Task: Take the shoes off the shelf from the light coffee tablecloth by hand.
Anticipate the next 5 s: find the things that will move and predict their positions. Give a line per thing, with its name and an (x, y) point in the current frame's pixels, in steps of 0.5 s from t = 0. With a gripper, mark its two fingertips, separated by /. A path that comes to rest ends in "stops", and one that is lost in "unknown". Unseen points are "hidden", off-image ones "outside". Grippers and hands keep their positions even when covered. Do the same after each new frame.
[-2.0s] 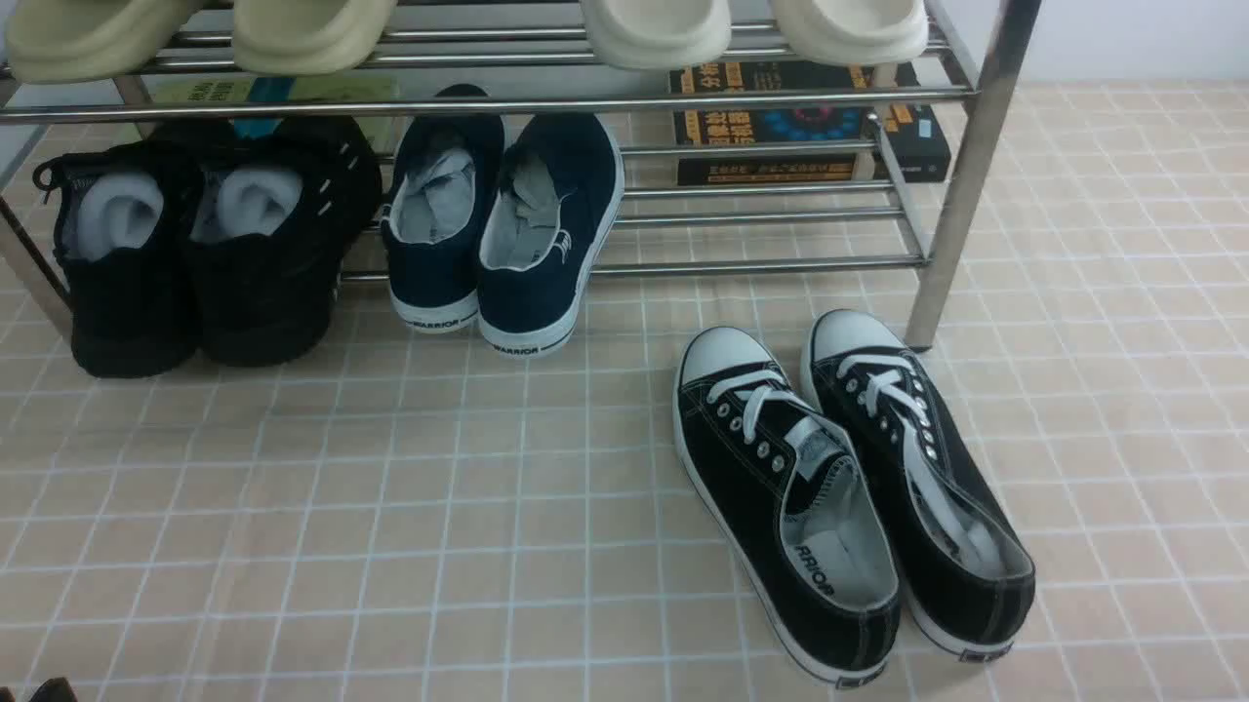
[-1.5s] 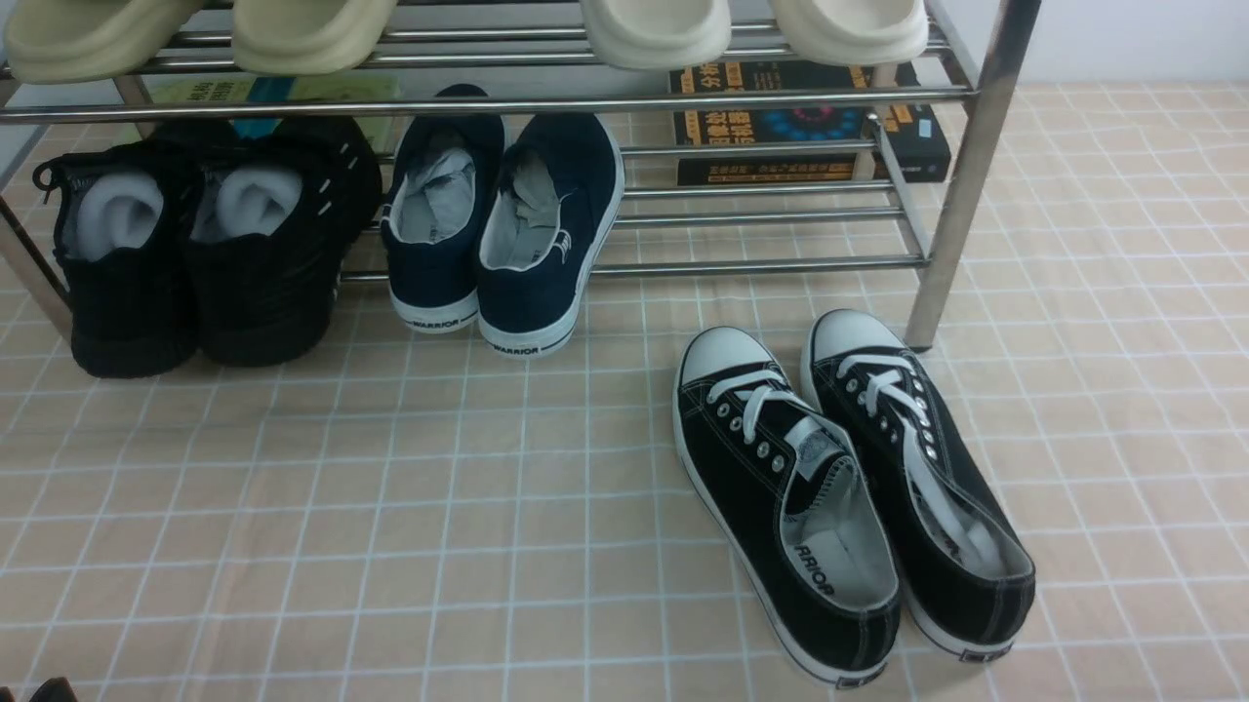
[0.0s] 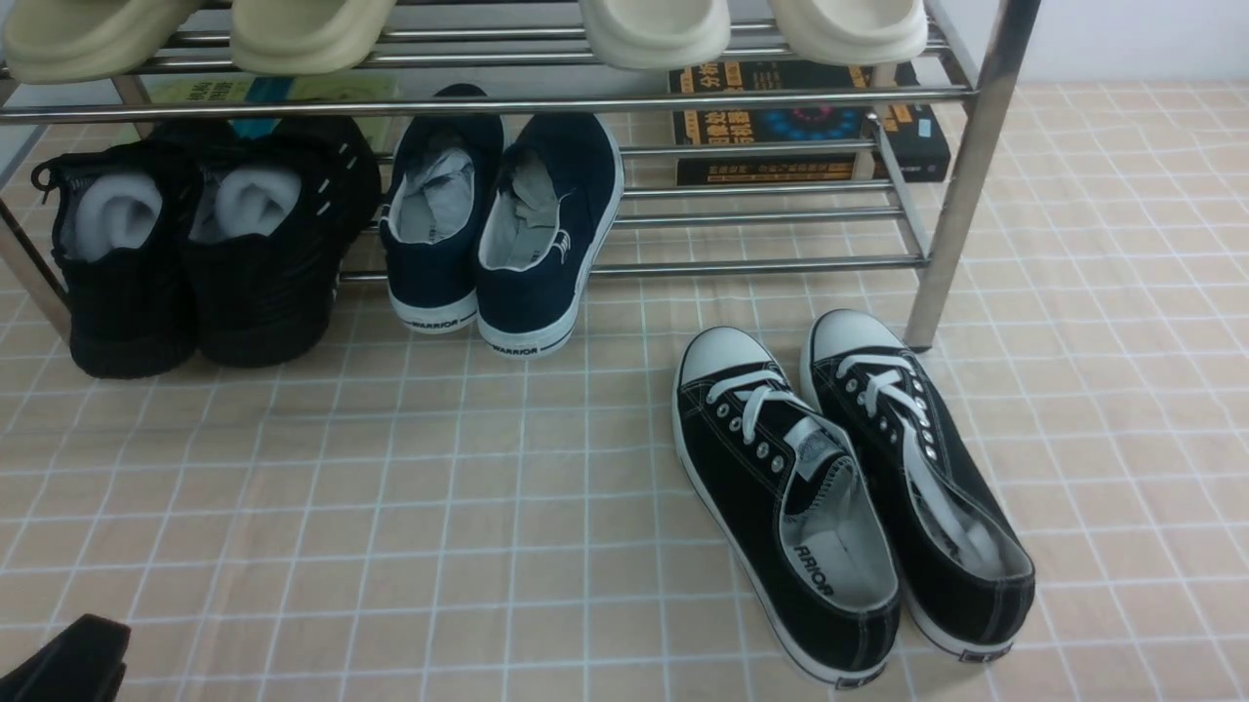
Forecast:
black knit sneaker: (135, 252) (135, 252) (135, 252) (135, 252) (130, 254) (105, 269) (69, 303) (63, 432) (94, 538) (109, 562) (109, 562)
robot's left gripper: (110, 680)/(115, 647) (81, 625)/(81, 624) outside outside/(62, 180) (29, 289)/(109, 273) (63, 296)/(67, 296) outside outside outside outside/(18, 508) (78, 275)/(145, 252)

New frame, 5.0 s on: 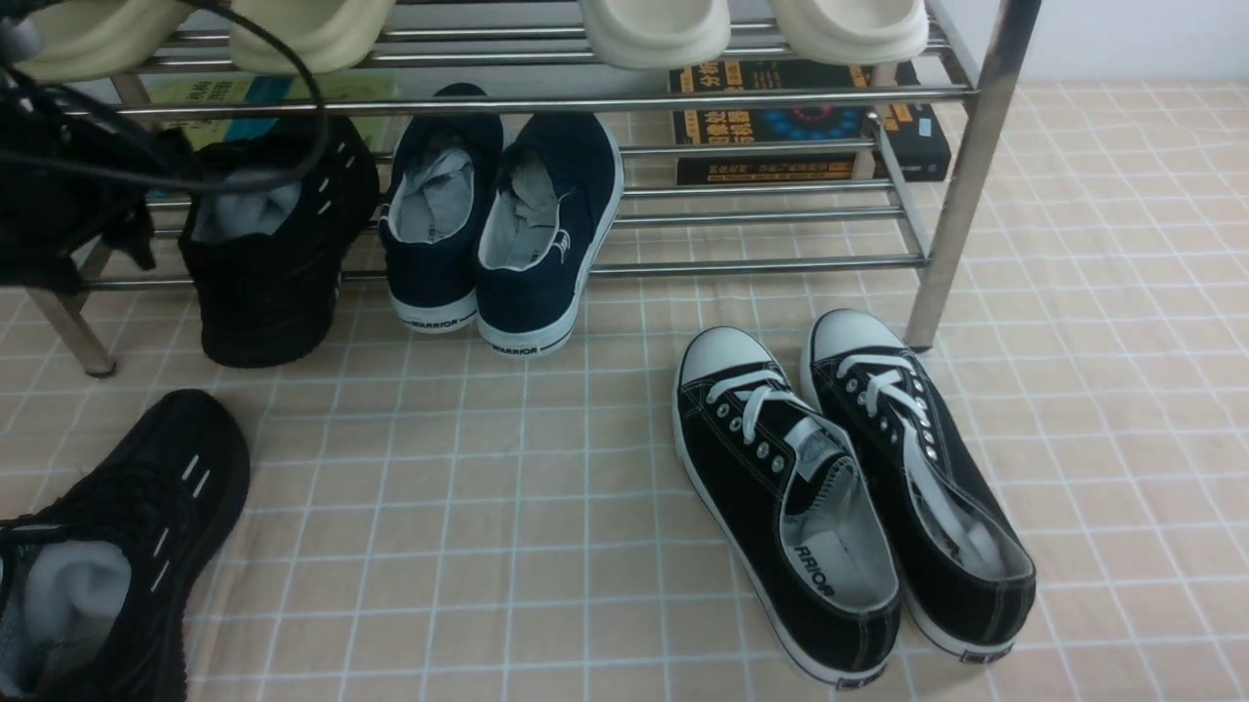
black knit sneaker: (277, 240) (277, 240) (242, 291) (266, 443) (310, 530) stops
robot's left gripper: (78, 275)/(145, 252) (178, 262)/(226, 247) (150, 291)/(152, 290) (178, 428)/(180, 427) (223, 585)/(226, 583) (176, 587)/(219, 563) (34, 659)/(34, 659) outside outside outside outside

